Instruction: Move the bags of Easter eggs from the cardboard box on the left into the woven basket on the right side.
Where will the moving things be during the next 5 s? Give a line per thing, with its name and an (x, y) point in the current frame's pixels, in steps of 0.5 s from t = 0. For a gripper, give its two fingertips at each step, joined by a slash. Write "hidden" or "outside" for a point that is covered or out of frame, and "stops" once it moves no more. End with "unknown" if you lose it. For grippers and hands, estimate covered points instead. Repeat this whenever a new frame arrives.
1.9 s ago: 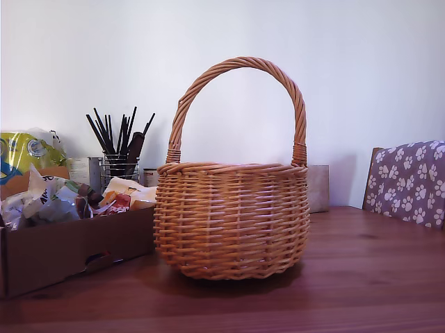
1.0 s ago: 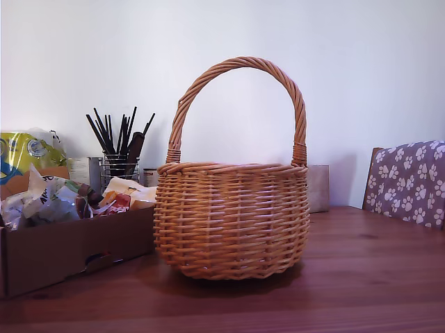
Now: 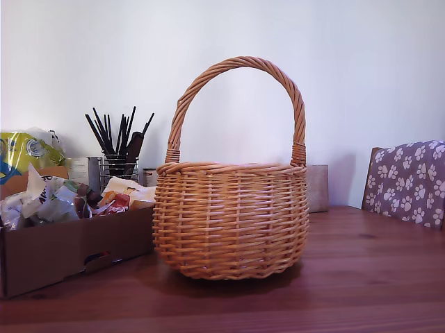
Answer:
white and green candy bag: (61, 201) (61, 201) (61, 201) (61, 201) (61, 201) (57, 207) (48, 210) (47, 205) stops
white and green candy bag: (33, 216) (33, 216) (33, 216) (33, 216) (33, 216) (31, 219) (25, 222) stops
left gripper: outside outside outside (52, 135)/(59, 131) (81, 180)/(86, 177) (76, 210)/(81, 206) (71, 223)/(76, 219) (71, 176)/(76, 173) (78, 106)/(84, 103) (49, 116)/(72, 113) (15, 152)/(59, 150)
right gripper: outside outside (416, 46)/(422, 55) (403, 63)/(409, 72) (399, 64)/(405, 73) stops

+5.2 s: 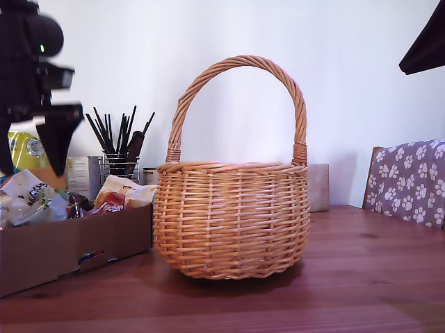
white and green candy bag: (47, 204) (47, 204) (42, 211) (45, 163) (49, 116) (53, 68) (131, 32) (207, 45) (226, 128) (228, 144) (224, 151)
white and green candy bag: (24, 220) (24, 220) (29, 230) (38, 190) (48, 149) (57, 108) (156, 78) (230, 84) (238, 160) (238, 173) hidden
cardboard box: (63, 237) (63, 237) (72, 240) stops
left gripper: (10, 176)/(60, 176) (8, 189)/(82, 195) (0, 207)/(86, 219) (15, 160)/(80, 167) (30, 114)/(74, 116) (45, 68)/(68, 64) (137, 21)/(154, 17) (207, 26)/(223, 22) (229, 123)/(246, 118) (234, 143)/(251, 139) (227, 150)/(242, 146)

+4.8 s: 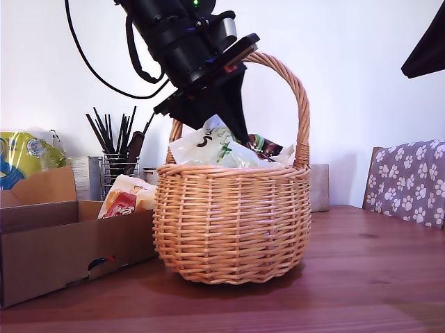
white and green candy bag: (229, 151) (216, 153) (222, 192) (218, 190) stops
red and cream candy bag: (127, 205) (125, 205) (123, 205) (119, 205) (119, 205) (119, 205) (119, 205) (119, 206) (121, 208) (121, 215) (105, 200)
woven basket: (233, 196) (229, 194) (227, 194) (222, 194) stops
cardboard box: (71, 241) (71, 241) (70, 241) (67, 241) (67, 241) (67, 241) (67, 241) (68, 240) (74, 239) (79, 236) (68, 239)
left gripper: (232, 148)/(248, 144) (219, 153)/(233, 149) (211, 129)/(231, 123) (178, 39)/(185, 34) (115, 51)/(122, 46) (67, 103)/(83, 101) (83, 160)/(95, 156) (110, 213)/(118, 208) (109, 244)/(126, 237) (104, 253)/(120, 245) (96, 224)/(105, 219)

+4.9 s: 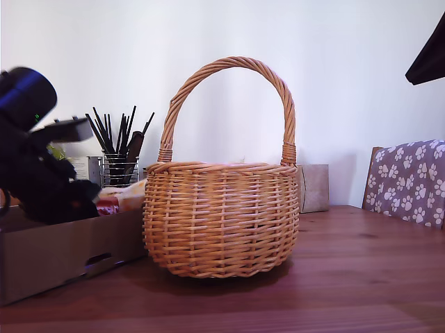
red and cream candy bag: (108, 217) (93, 134) (160, 121) (213, 118) (214, 150) (223, 165) (226, 166) stops
left gripper: (99, 243)/(107, 239) (85, 147)/(95, 142) (146, 136)/(155, 128) (198, 135)/(207, 125) (214, 171)/(226, 164) (216, 179)/(231, 172) (202, 157)/(226, 146) (185, 133)/(215, 119) (156, 110)/(181, 99) (24, 126)/(48, 120) (10, 196)/(47, 197)

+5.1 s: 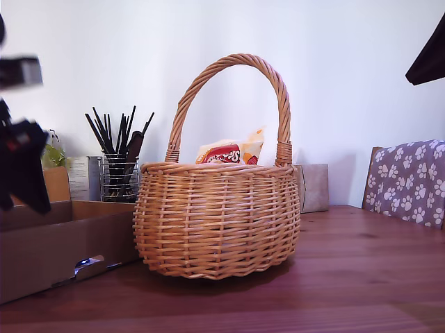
red and cream candy bag: (228, 166) (228, 166) (228, 166) (228, 166) (228, 166) (228, 166) (228, 166) (230, 167) hidden hidden (235, 178)
green and blue candy bag: hidden hidden hidden hidden hidden (28, 173) (86, 128) (176, 103) (218, 140) (224, 165) (223, 165)
left gripper: (7, 210)/(47, 212) (4, 253)/(43, 252) (7, 264)/(38, 262) (17, 266)/(31, 263) (19, 261)/(29, 259) (26, 207)/(35, 205) (90, 123)/(100, 118) (184, 94)/(195, 86) (226, 144)/(236, 137) (224, 180)/(245, 171) (218, 138)/(235, 130)

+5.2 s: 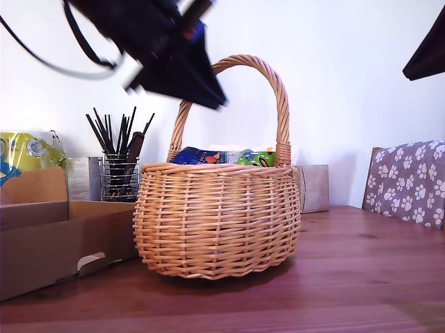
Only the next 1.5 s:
left gripper: (216, 109)/(226, 103) (129, 72)/(135, 67) outside outside
right gripper: (403, 71)/(410, 80) (391, 28)/(396, 36) outside outside

